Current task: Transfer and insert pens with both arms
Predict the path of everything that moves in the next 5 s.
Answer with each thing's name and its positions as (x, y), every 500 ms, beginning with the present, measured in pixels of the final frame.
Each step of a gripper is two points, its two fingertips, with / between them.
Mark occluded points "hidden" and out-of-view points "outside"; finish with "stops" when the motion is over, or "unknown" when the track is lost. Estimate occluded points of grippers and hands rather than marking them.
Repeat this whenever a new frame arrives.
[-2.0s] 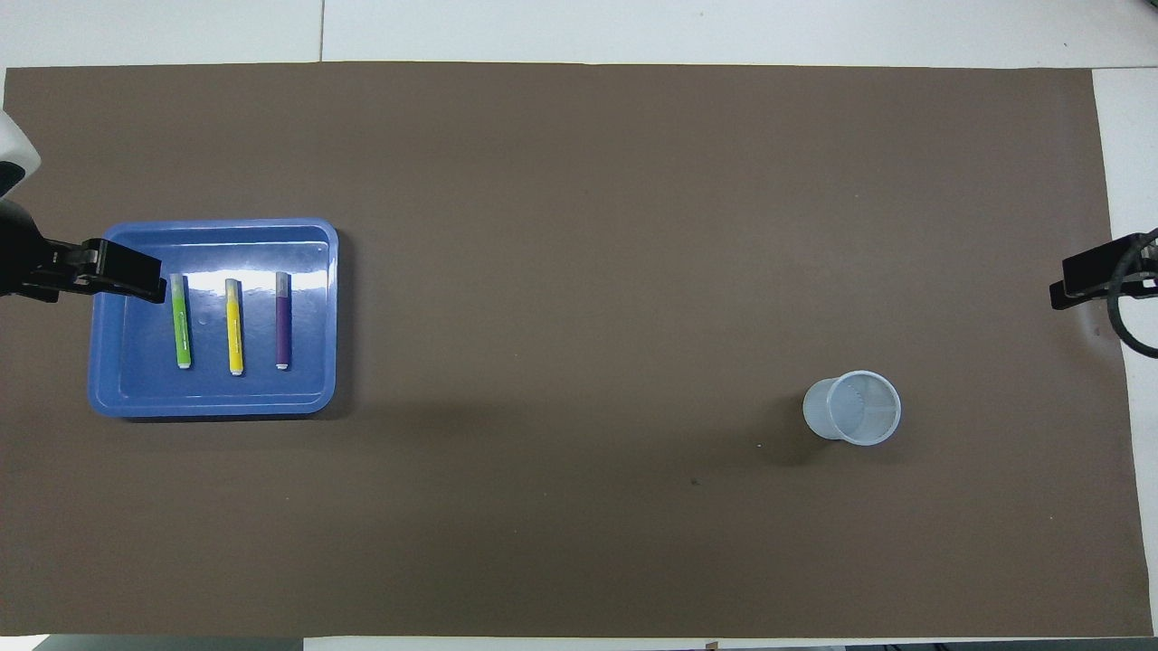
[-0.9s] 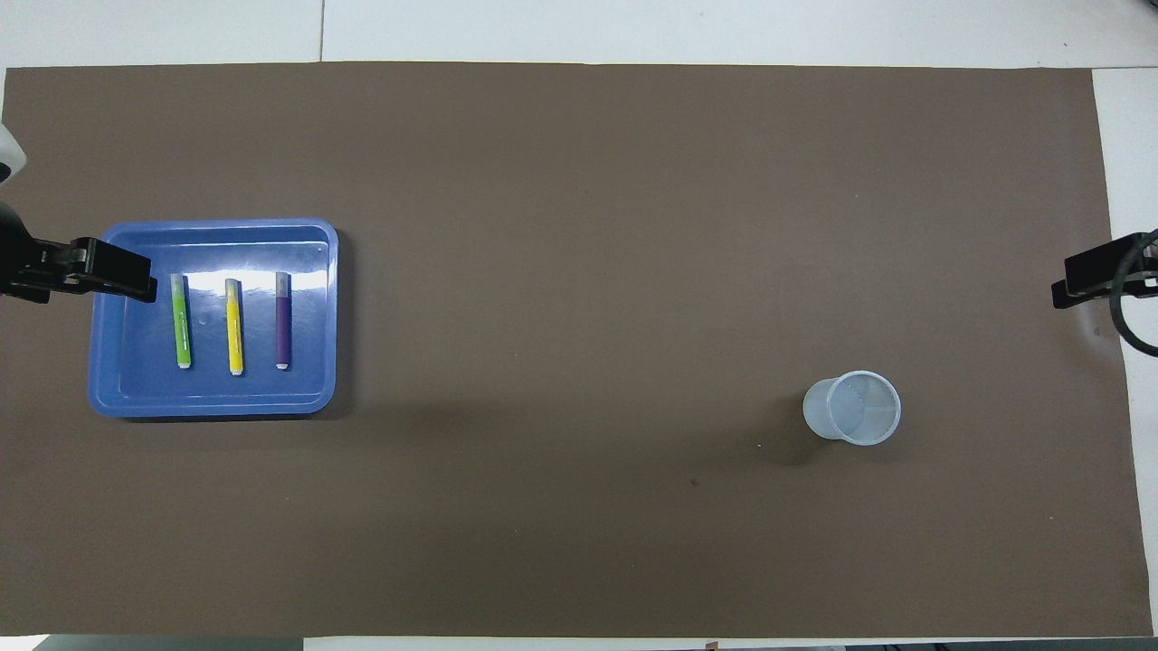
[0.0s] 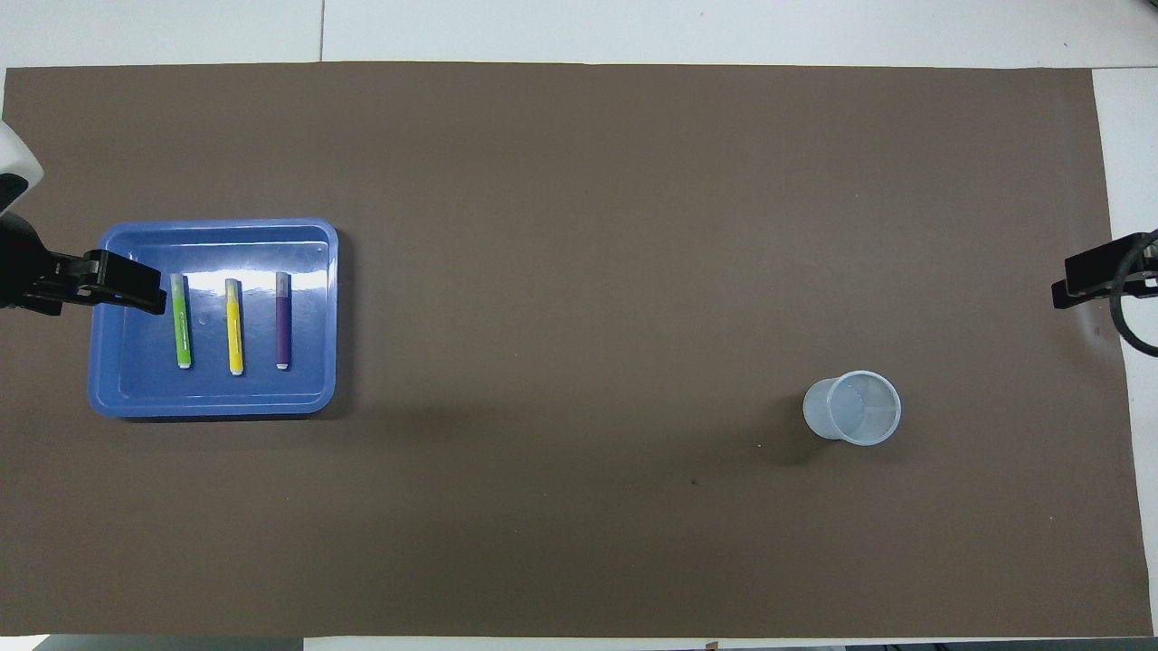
green pen: (181, 322) (181, 322) (181, 322) (181, 322) (181, 322) (181, 322) (181, 321) (185, 315) (192, 305) (258, 319) (389, 342)
robot's left gripper: (155, 302)/(57, 304) (168, 313)/(82, 320) (176, 294)/(107, 300) (201, 298)/(137, 301) (206, 316)/(146, 322) (206, 316)/(164, 322) (197, 315)/(172, 318) (191, 312)/(180, 313) (189, 294)/(177, 297) (262, 304)/(252, 314) (404, 330)/(396, 345)
robot's right gripper: outside/(1061, 294) outside/(1061, 294) outside/(1061, 294) outside/(1061, 294) outside/(1061, 294) outside/(1061, 294) outside/(1061, 294) outside/(1061, 294) outside/(1062, 294) outside/(1062, 294) (1130, 302)/(1025, 301)

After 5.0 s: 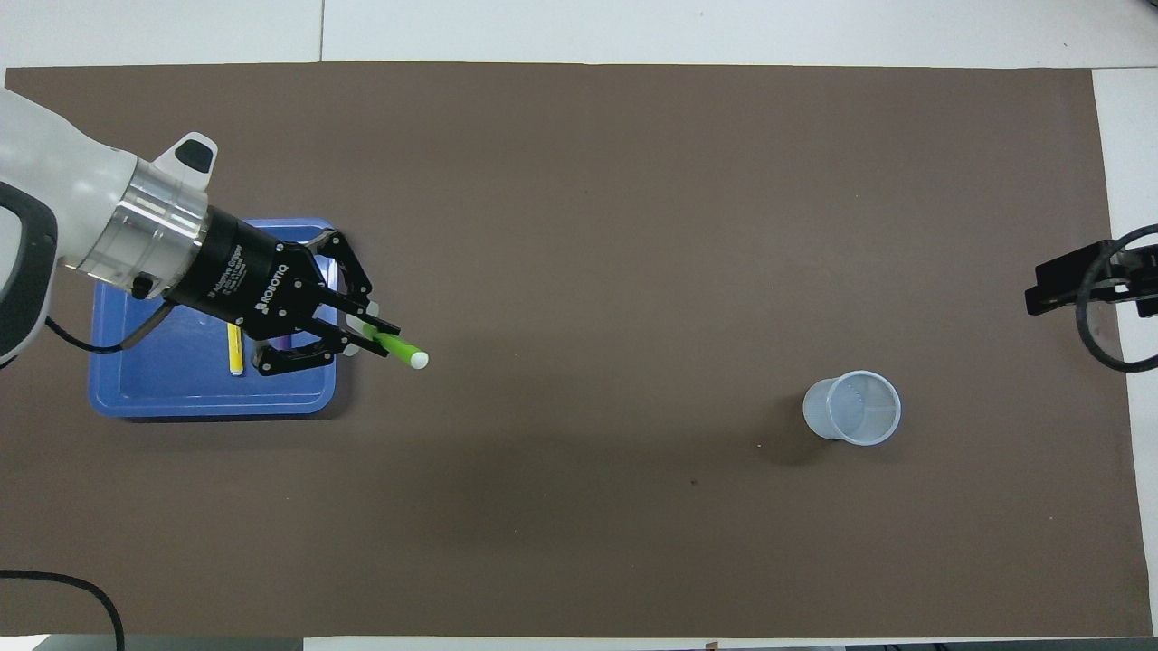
green pen: (387, 342) (527, 349) (584, 396) (595, 394) (595, 393) (594, 389) (593, 387) (648, 365) (786, 366) (873, 402) (863, 409)
robot's left gripper: (403, 330)/(395, 345) (540, 343)/(537, 360) (581, 388)/(582, 406) (593, 384)/(596, 402) (593, 381)/(595, 399) (591, 377)/(594, 395) (591, 377)/(595, 395) (596, 364)/(606, 413) (566, 325)/(587, 426) (522, 319)/(523, 416) (411, 320)/(372, 395)
robot's right gripper: (1131, 302)/(1026, 301) (966, 326)/(884, 317) (802, 362)/(726, 323) (659, 397)/(577, 365) (663, 401)/(596, 373) (654, 388)/(605, 366) (634, 376)/(620, 369) (659, 357)/(646, 350) (829, 340)/(815, 341) (901, 380)/(886, 386) (889, 386)/(875, 392)

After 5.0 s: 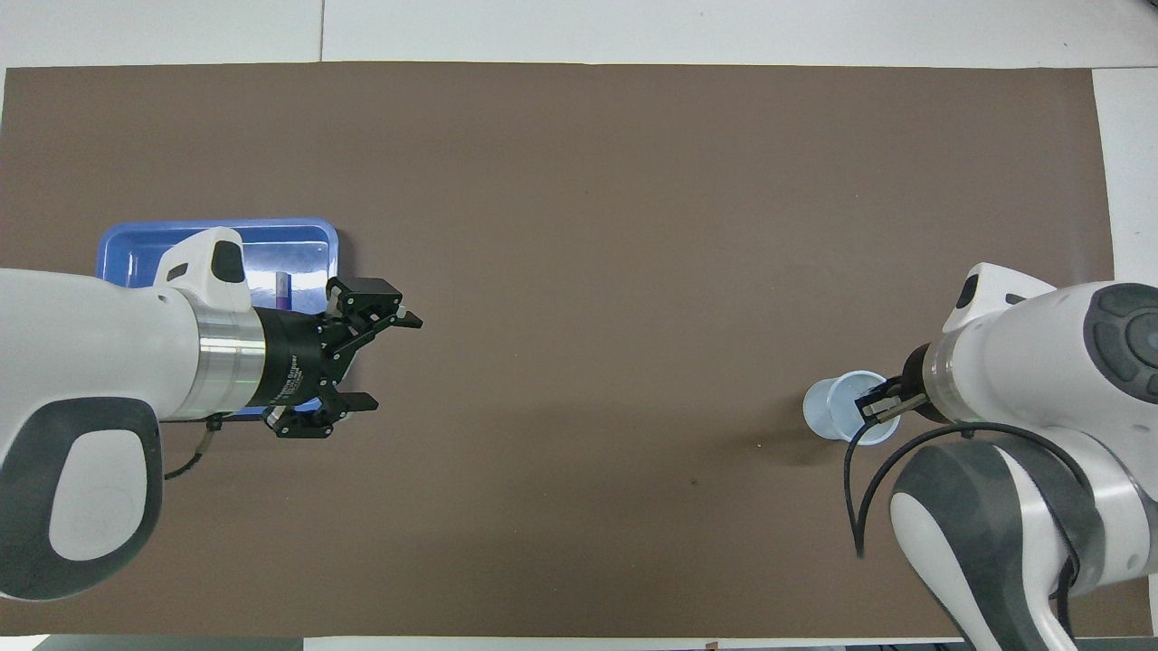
yellow pen: hidden (233, 327) (233, 327) (233, 327) (233, 327) (233, 326) (232, 319) (233, 313) (325, 331) (411, 358) (434, 372)
robot's left gripper: (412, 320)/(373, 396) (280, 312)/(217, 357) (239, 307)/(169, 325) (252, 305)/(186, 313) (263, 318)/(201, 324) (250, 322)/(219, 326) (240, 322)/(229, 323) (236, 304)/(224, 308) (324, 316)/(314, 327) (416, 347)/(410, 364) (452, 376)/(448, 393)
robot's right gripper: (889, 386)/(876, 392) (874, 391)/(861, 396) (883, 389)/(852, 402) (917, 353)/(854, 378) (836, 342)/(770, 349) (797, 340)/(742, 326) (746, 332)/(696, 299) (614, 360)/(556, 310) (585, 373)/(530, 315) (527, 406)/(463, 356) (500, 407)/(455, 378)

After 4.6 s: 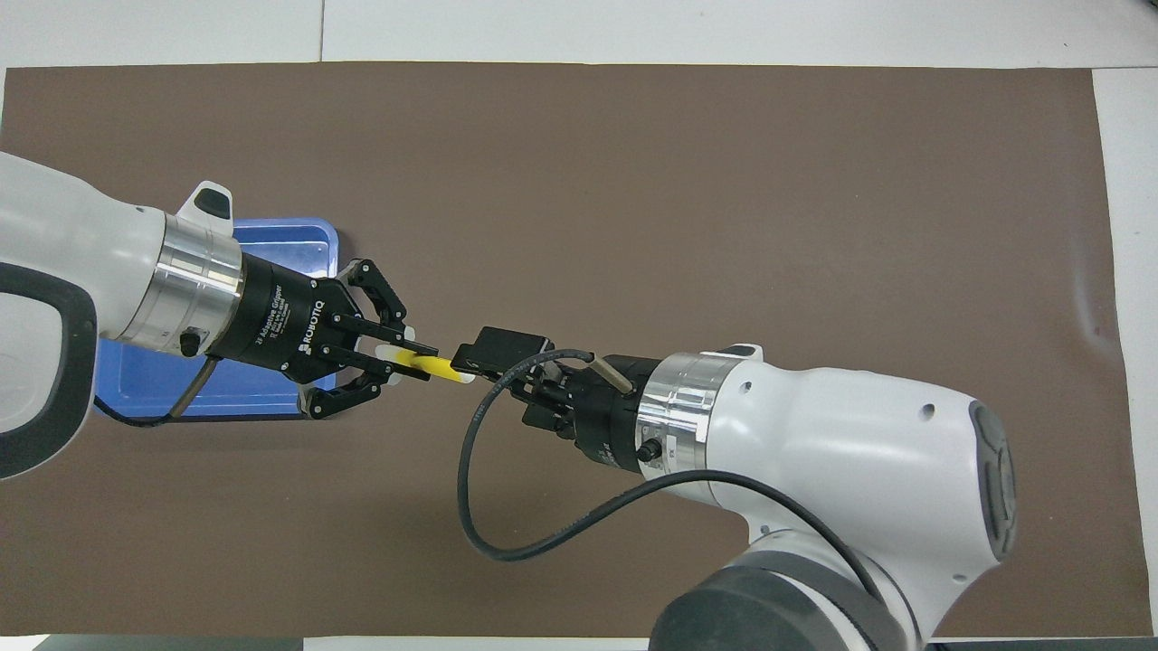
yellow pen: (425, 363) (436, 374) (447, 385) (449, 383) (476, 369) (622, 369) hidden hidden (847, 400) (847, 400) hidden
robot's left gripper: (427, 352)/(421, 369) (450, 378)/(447, 395) (450, 376)/(447, 393) (452, 374)/(448, 391) (460, 353)/(449, 411) (416, 340)/(372, 420) (312, 343)/(241, 379) (296, 316)/(229, 319) (295, 319)/(236, 315) (305, 316)/(255, 312) (296, 314)/(269, 311)
robot's right gripper: (526, 408)/(461, 358) (500, 406)/(455, 380) (499, 400)/(462, 380) (488, 391)/(475, 384) (514, 373)/(502, 367) (740, 368)/(726, 369) (892, 384)/(879, 393) (896, 405)/(883, 416) (923, 378)/(860, 429) (796, 382)/(723, 395) (627, 386)/(560, 342)

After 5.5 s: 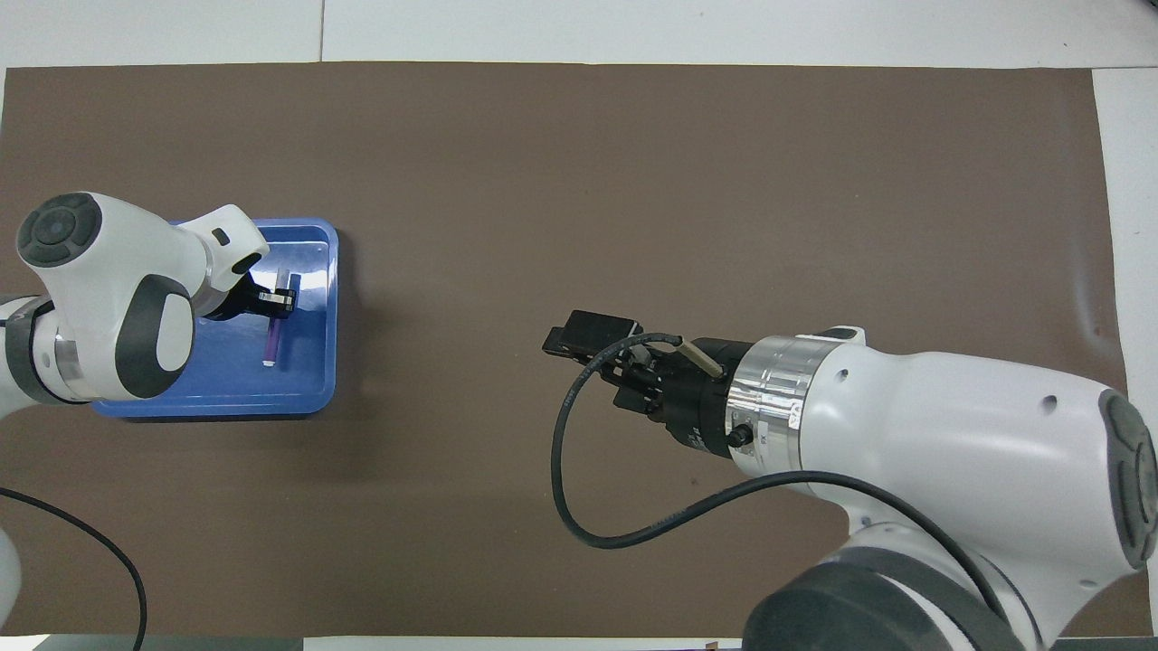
purple pen: (275, 318) (255, 325) (349, 365) (437, 397) (447, 405) (452, 403) (453, 400) (535, 398) (669, 394) hidden hidden
robot's left gripper: (283, 308)/(272, 307) (264, 312)/(251, 317) (336, 344)/(326, 357) (437, 388)/(431, 404) (444, 395)/(440, 411) (451, 392)/(447, 409) (452, 391)/(448, 408) (455, 361)/(437, 433) (443, 333)/(414, 431) (413, 316)/(379, 409) (329, 326)/(257, 382)
robot's right gripper: (616, 390)/(552, 340) (616, 394)/(552, 345) (598, 395)/(534, 347) (537, 423)/(470, 374) (514, 426)/(463, 392) (502, 422)/(467, 398) (491, 414)/(478, 405) (522, 418)/(508, 410) (711, 392)/(695, 392) (865, 392)/(851, 402) (877, 409)/(866, 420)

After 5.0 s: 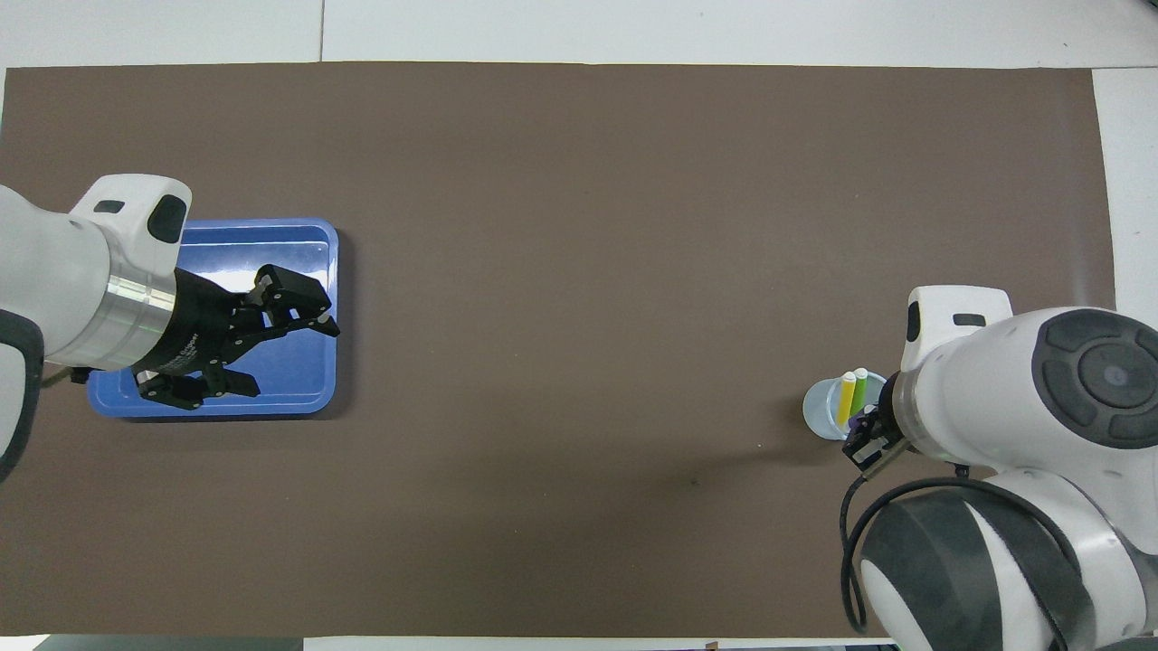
robot's left gripper: (330, 326)/(258, 383) (209, 317)/(106, 332) (177, 336)/(70, 339) (200, 322)/(100, 325) (191, 320)/(91, 325) (190, 319)/(90, 325) (185, 319)/(84, 324) (179, 318)/(78, 324) stops
robot's right gripper: (878, 409)/(866, 420) (880, 404)/(856, 426) (910, 367)/(846, 424) (954, 347)/(874, 388) (1093, 323)/(995, 349) (1138, 283)/(1036, 304) outside/(1055, 311) (1156, 298)/(1053, 316) outside/(1056, 313) outside/(1058, 313) outside/(1084, 311)

